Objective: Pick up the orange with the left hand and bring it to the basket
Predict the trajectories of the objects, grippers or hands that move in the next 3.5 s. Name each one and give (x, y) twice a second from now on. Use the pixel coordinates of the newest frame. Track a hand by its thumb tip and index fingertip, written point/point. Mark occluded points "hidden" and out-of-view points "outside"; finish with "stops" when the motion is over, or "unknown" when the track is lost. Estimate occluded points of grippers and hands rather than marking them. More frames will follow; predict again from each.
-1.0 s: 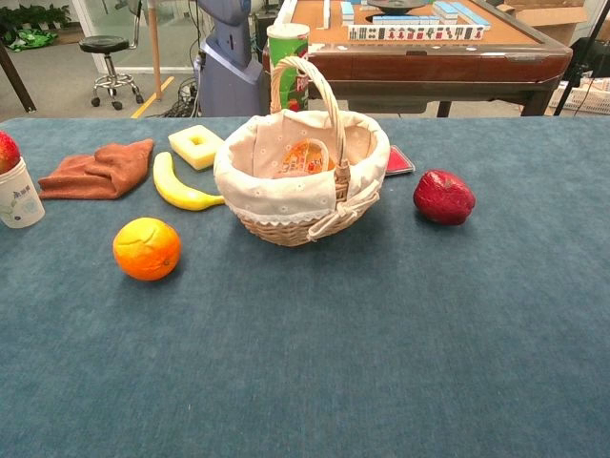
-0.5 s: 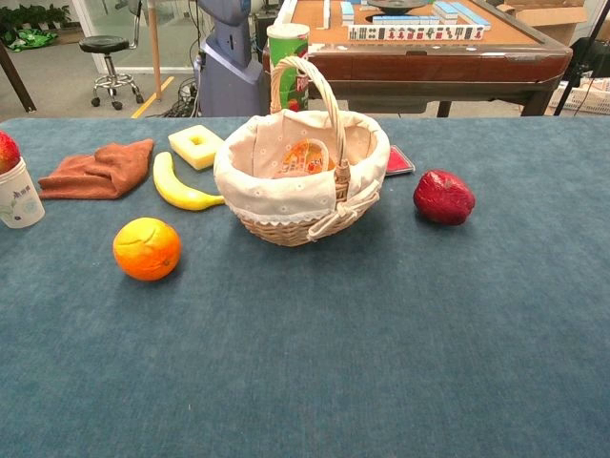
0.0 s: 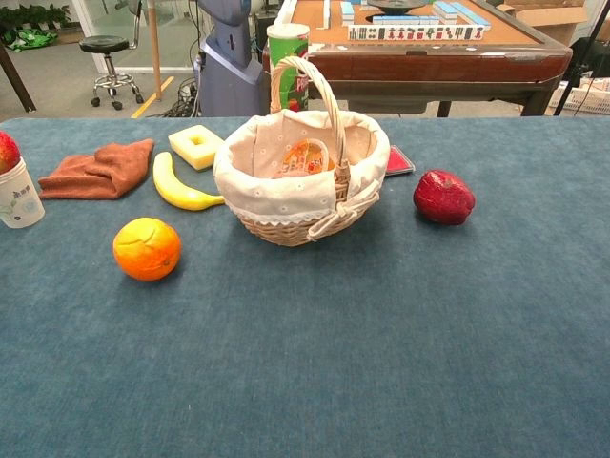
orange: (147, 249) (147, 249) (147, 249) (152, 248) (152, 242) (148, 163) (205, 125) (249, 139)
white five-fingered robot hand: outside (72, 264)/(142, 164) (109, 274)/(173, 185) (147, 281)/(202, 207) (147, 276)/(185, 225) (150, 200)/(180, 139) (201, 163)/(230, 88) (213, 168)/(252, 64)

